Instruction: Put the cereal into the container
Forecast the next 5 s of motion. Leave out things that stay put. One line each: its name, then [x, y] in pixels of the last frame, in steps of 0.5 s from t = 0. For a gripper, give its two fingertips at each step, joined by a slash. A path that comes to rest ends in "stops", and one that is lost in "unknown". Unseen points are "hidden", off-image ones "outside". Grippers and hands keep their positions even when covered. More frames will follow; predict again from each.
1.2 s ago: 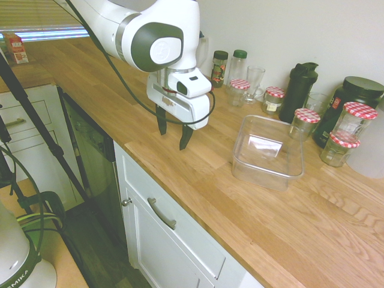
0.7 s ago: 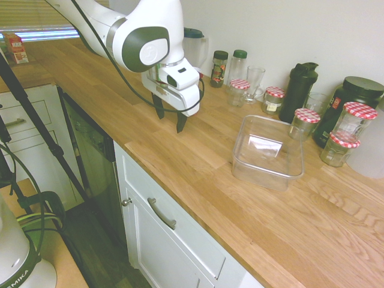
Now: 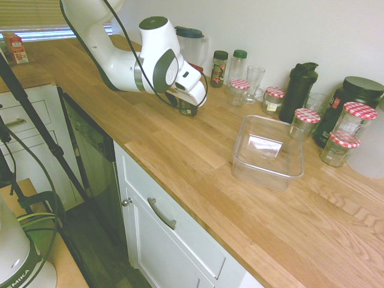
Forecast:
green oatmeal cereal cup: [189, 102] [189, 102] [189, 101] [189, 100] [194, 93] [204, 80] [217, 71] [248, 85] [263, 110] [273, 115] [276, 108]
gripper: [194, 113]/[176, 104] [194, 106]/[176, 98] [194, 106]/[177, 99] [198, 102]/[181, 95] [197, 103]/[181, 96] [196, 95]/[183, 88] [230, 70]/[214, 64] [261, 90]/[243, 80] [276, 121]/[260, 107] [287, 125]/[275, 108] [281, 120]/[272, 102]

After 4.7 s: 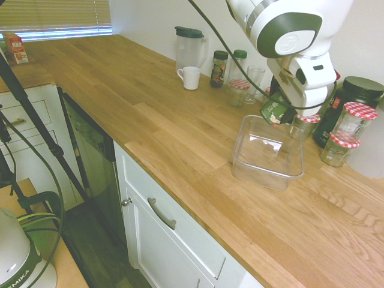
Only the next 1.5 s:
green oatmeal cereal cup: [277, 109] [275, 107] [272, 108] [259, 140]
gripper: [283, 120]/[273, 103] [281, 116]/[271, 98] [280, 116]/[267, 95] [280, 113]/[267, 91]

